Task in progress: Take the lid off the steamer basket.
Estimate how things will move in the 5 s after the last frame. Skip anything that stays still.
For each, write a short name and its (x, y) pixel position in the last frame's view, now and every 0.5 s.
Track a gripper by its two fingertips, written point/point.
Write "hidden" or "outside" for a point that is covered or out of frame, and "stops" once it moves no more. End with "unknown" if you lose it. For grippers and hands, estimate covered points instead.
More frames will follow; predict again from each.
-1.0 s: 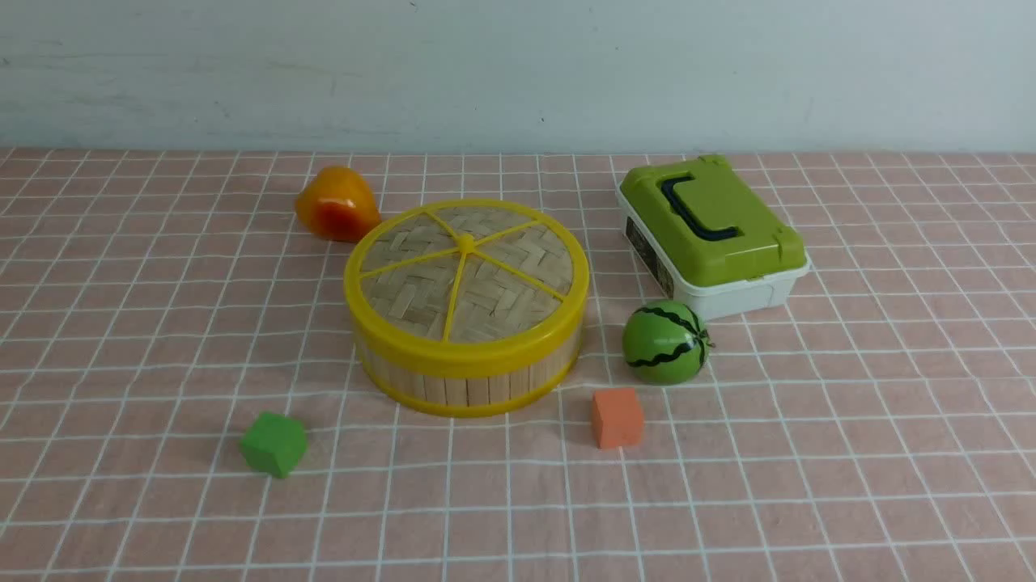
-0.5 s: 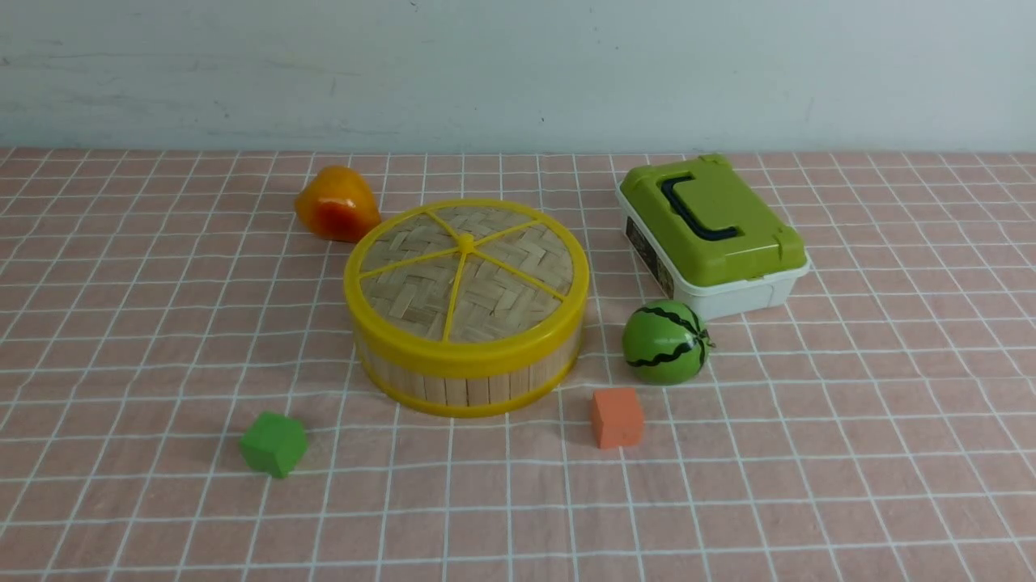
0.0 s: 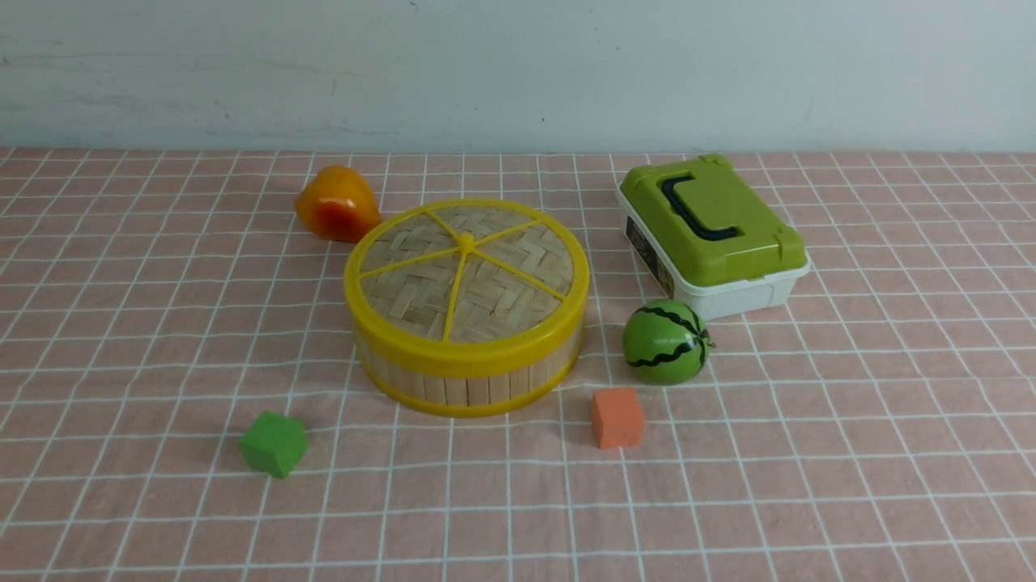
woven steamer lid with yellow rim: (468, 281) (468, 281) (468, 281) (468, 281) (468, 281) (468, 281) (468, 281) (468, 281) (431, 189) (385, 74) (188, 199)
robot's left gripper: outside outside outside outside (43, 186)/(49, 183) (378, 210)/(378, 210) (457, 201)/(480, 205) (456, 236)/(493, 246) (476, 242)/(489, 245) (376, 15)/(392, 18) (183, 136)/(199, 136)

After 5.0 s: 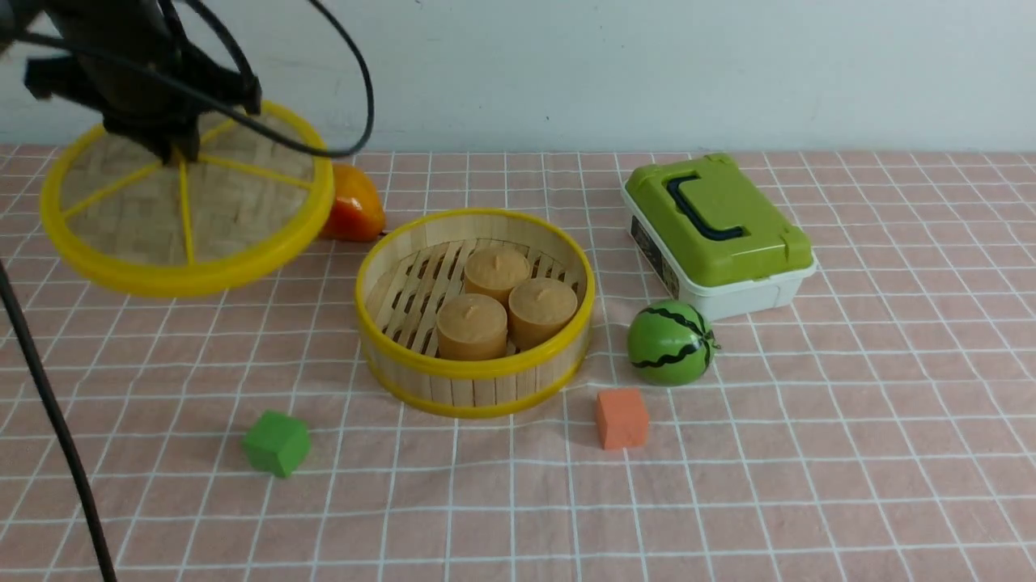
woven steamer lid with yellow rim: (188, 199) (235, 320) stops
robot's left gripper: (183, 136)/(199, 136) (237, 280)/(251, 279) (232, 278)/(265, 274) outside outside (73, 547)/(73, 547) (27, 580)/(27, 580) outside stops

